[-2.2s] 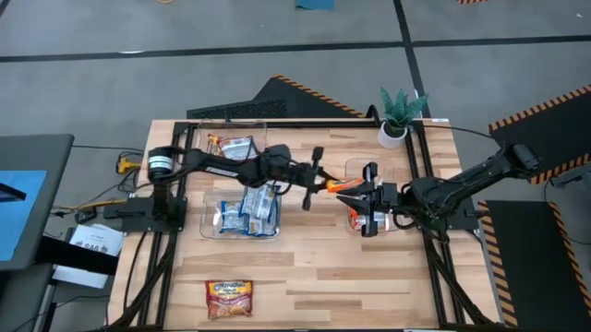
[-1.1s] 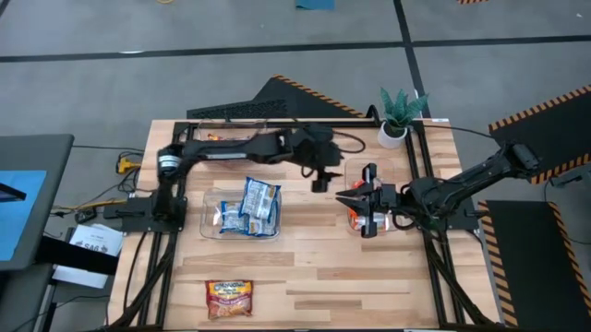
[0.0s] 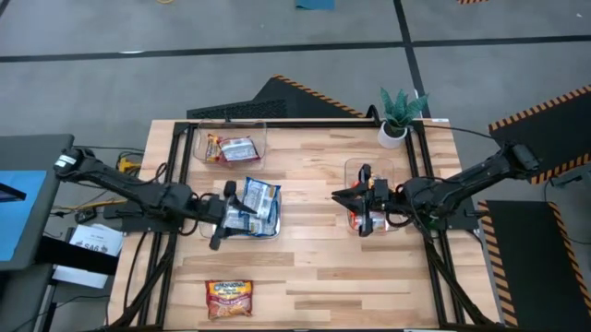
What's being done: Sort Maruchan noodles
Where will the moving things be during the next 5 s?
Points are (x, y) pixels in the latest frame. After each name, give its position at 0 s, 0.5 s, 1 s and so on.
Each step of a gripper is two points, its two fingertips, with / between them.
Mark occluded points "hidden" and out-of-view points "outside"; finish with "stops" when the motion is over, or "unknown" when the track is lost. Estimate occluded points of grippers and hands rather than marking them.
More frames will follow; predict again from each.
red Maruchan noodle packet: (229, 299) (229, 299) (229, 299) (229, 299) (243, 289) (273, 273) (290, 270) (298, 266) (306, 262) (311, 259) (311, 259)
robot's right gripper: (332, 198)/(333, 193) (287, 252)/(286, 247) (242, 275)/(242, 275) (237, 290)/(237, 290) (253, 285)/(253, 284) (293, 267)/(293, 267) (312, 268)/(312, 268) (330, 258)/(330, 258) (320, 246)/(320, 243) (320, 249)/(320, 239) (320, 259)/(321, 243)

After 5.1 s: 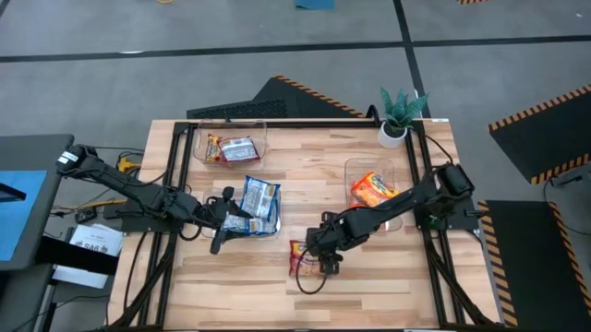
red Maruchan noodle packet: (311, 259) (304, 263) (290, 227) (277, 190) (265, 160) (261, 151) (257, 143) (254, 137) stops
robot's left gripper: (254, 219)/(251, 235) (254, 219)/(251, 235) (254, 219)/(251, 235) (255, 219)/(251, 235) (240, 252)/(227, 268) (246, 244)/(235, 261) (246, 243)/(236, 260) (258, 214)/(255, 233) (241, 184)/(242, 200) (237, 205)/(237, 205) (235, 203)/(235, 203)
robot's right gripper: (319, 257)/(320, 241) (316, 261)/(317, 245) (314, 247)/(314, 247) (300, 204)/(300, 204) (271, 146)/(271, 146) (246, 128)/(247, 127) (250, 131)/(257, 120) (297, 160)/(301, 148) (324, 186)/(327, 173) (357, 193)/(357, 193) (365, 205)/(365, 205)

